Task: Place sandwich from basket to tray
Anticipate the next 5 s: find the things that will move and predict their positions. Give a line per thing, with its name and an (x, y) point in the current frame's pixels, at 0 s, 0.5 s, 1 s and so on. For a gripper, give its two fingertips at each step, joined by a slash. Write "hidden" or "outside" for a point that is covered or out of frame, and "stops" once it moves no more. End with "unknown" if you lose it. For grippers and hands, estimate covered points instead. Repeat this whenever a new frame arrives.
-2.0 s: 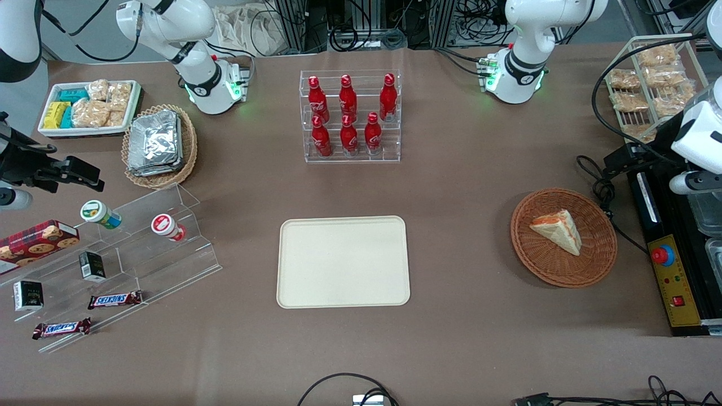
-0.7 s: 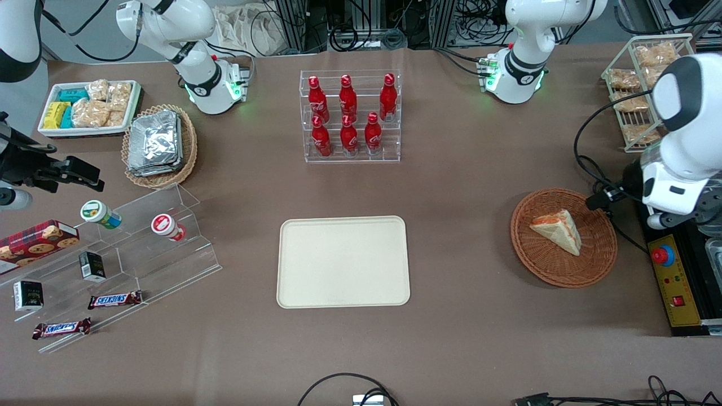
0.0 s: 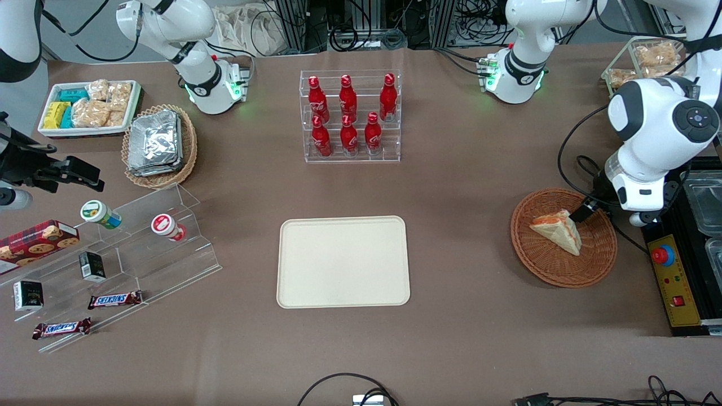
triangular sandwich: (560, 231) (560, 231) (560, 231) (560, 231) (560, 232) (562, 235) (572, 238) (565, 248) (546, 259) (515, 267) (477, 268)
gripper: (573, 218)/(593, 196) (566, 225)/(581, 202) (556, 231)/(569, 207) (553, 233)/(565, 210) (552, 229)/(558, 217) (557, 226)/(561, 222) (570, 225)/(575, 222) (565, 232)/(570, 230) (539, 241)/(546, 240) (513, 251)/(520, 250) (477, 248)/(484, 247)

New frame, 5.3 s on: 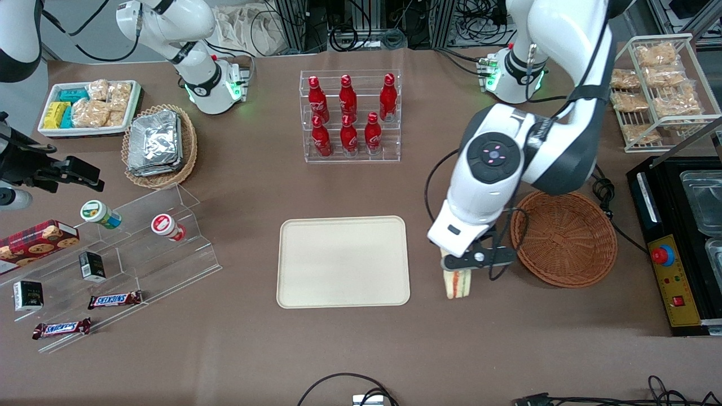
triangular sandwich: (456, 268) (427, 265) (398, 261) (377, 256) stops
gripper: (453, 247)/(459, 246) (416, 249)/(422, 249) (387, 247)/(393, 246) (376, 241)/(381, 240) (379, 242)/(384, 242) (376, 243)/(390, 242) (364, 249)/(396, 244) (405, 260)/(440, 246) (464, 261)/(500, 241) (550, 250)/(589, 229) (565, 248)/(603, 227)

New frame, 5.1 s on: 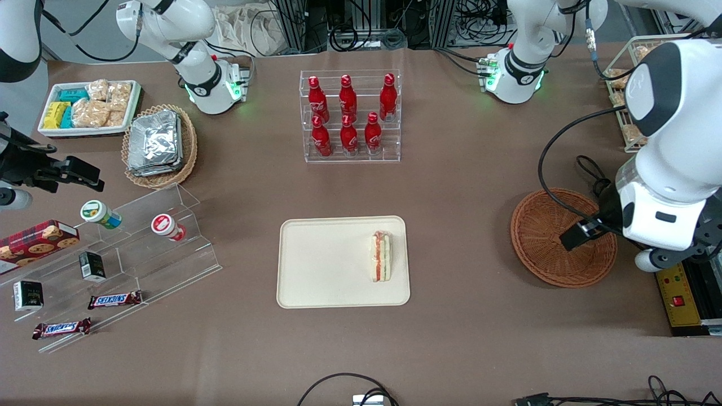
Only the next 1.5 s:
gripper: (567, 246)/(606, 225) (622, 233)/(661, 214) (615, 214)/(660, 201) (613, 187)/(658, 176)

